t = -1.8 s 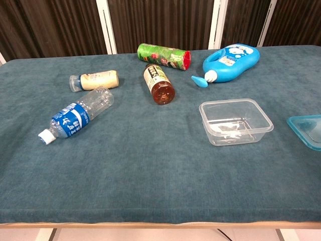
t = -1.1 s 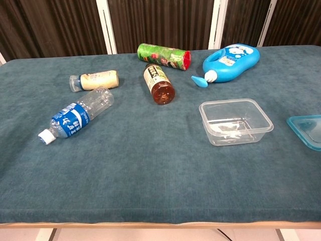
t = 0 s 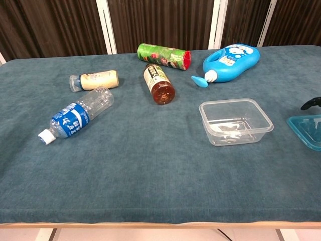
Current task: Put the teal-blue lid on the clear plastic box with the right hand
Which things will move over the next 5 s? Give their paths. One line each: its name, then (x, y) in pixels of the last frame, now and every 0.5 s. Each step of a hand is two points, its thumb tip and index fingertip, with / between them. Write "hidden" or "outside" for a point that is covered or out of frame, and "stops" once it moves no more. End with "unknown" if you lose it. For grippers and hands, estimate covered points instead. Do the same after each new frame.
teal-blue lid: (320, 132) (320, 132) (320, 122) (317, 101) (281, 97) (242, 104) (235, 108) (234, 112) stops
right robot hand: (320, 152)/(301, 109) (320, 152)/(301, 114) (320, 145)/(304, 105) (320, 126)/(297, 82) (294, 122)/(259, 78) (262, 128)/(224, 85) (254, 131)/(219, 91) (255, 133)/(221, 95) (255, 130)/(221, 91) (255, 126)/(222, 86) (244, 122)/(213, 98)

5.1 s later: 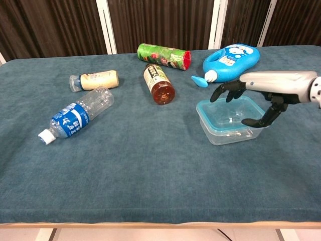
right robot hand: (242, 122)/(211, 101) (237, 128)/(206, 108) (237, 132)/(207, 111) (248, 125)/(215, 102) (258, 130)/(222, 105) (261, 146)/(222, 123) (258, 153)/(220, 130) (259, 154)/(221, 131) (262, 152)/(224, 129) (276, 147)/(237, 124) (278, 147)/(241, 124)

